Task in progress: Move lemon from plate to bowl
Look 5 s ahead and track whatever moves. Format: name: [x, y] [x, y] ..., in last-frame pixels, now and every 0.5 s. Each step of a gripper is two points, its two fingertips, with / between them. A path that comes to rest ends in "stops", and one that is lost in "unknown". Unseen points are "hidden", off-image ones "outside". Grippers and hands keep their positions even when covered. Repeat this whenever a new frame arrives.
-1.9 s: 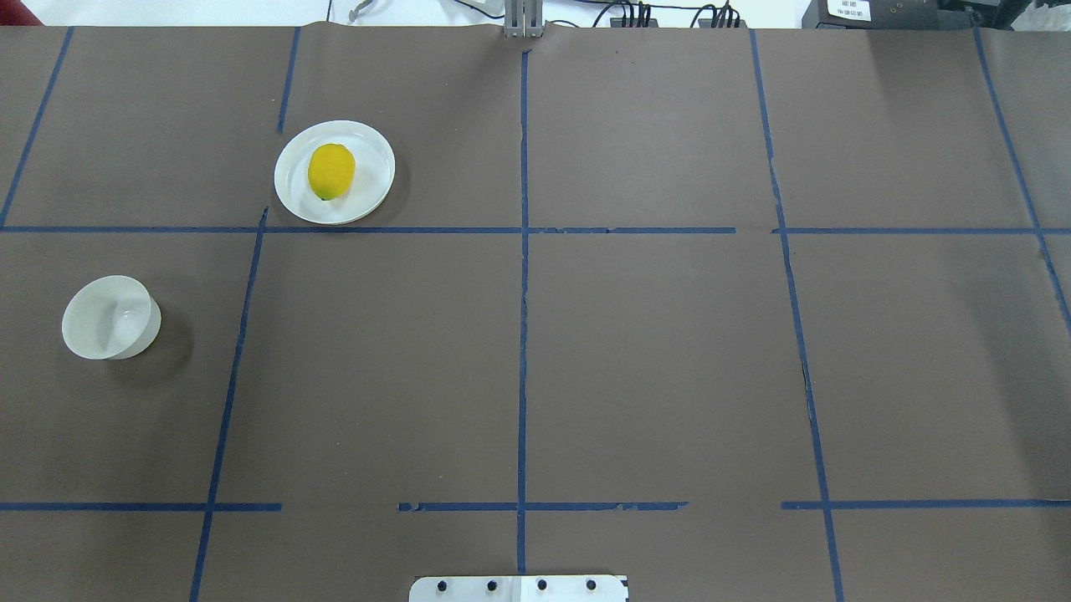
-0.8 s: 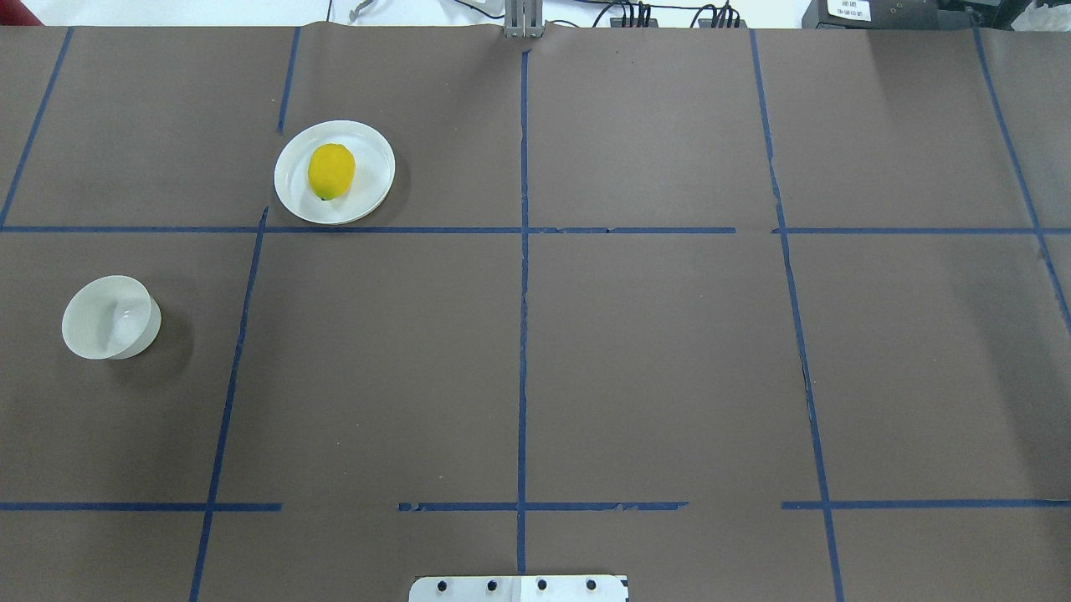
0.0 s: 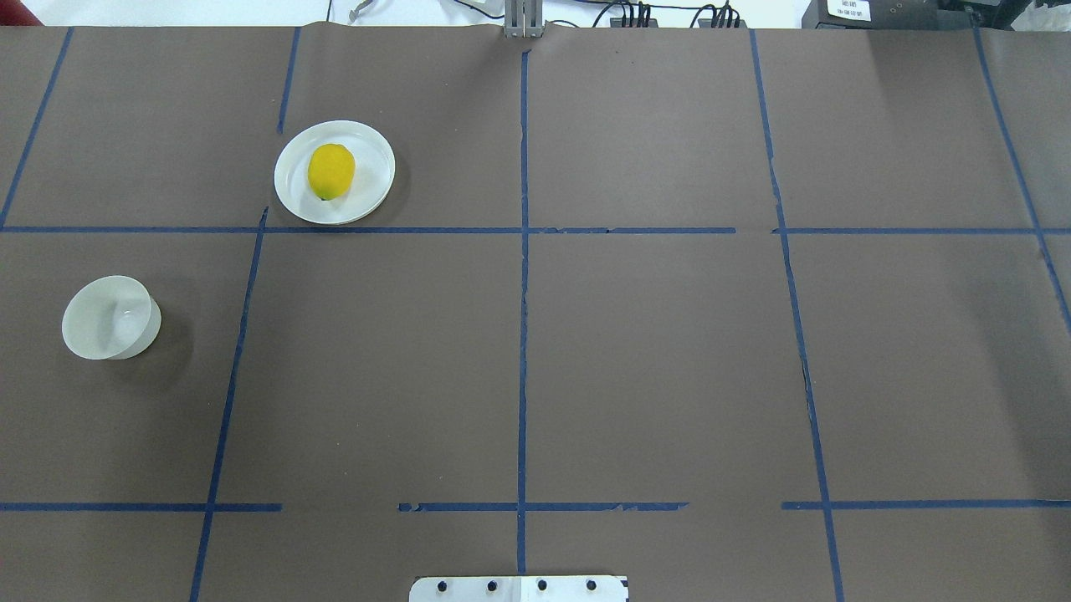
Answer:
yellow lemon: [331, 171] [331, 171] [331, 171] [331, 171] [331, 171] [331, 171] [286, 193] [207, 232] [129, 271] [110, 291] [99, 308]
robot's left gripper: outside [124, 161]/[168, 185] [240, 131]/[289, 150] [289, 145]/[341, 160] [308, 154]/[360, 169] [310, 159]/[362, 174] [316, 163]/[357, 176] [277, 172]/[313, 182] [129, 257]/[168, 268] [76, 291]/[117, 304] [80, 304]/[120, 316]

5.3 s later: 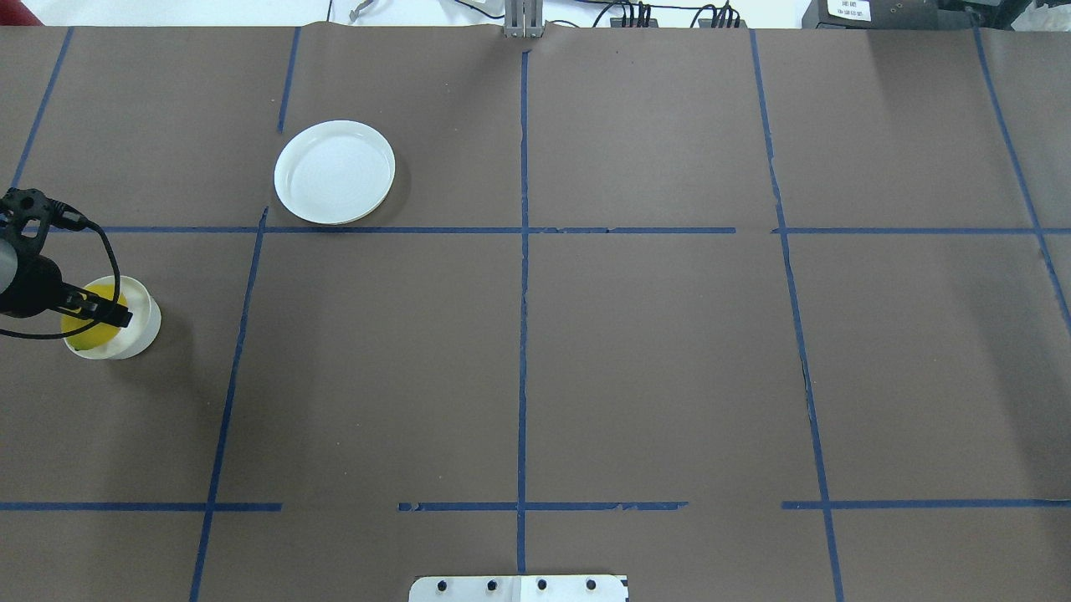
yellow lemon: [94, 318] [101, 321] [109, 324] stops
robot's left gripper: [88, 309]/[128, 321] [88, 305]/[136, 321] [51, 284]/[108, 305] outside outside outside outside outside stops

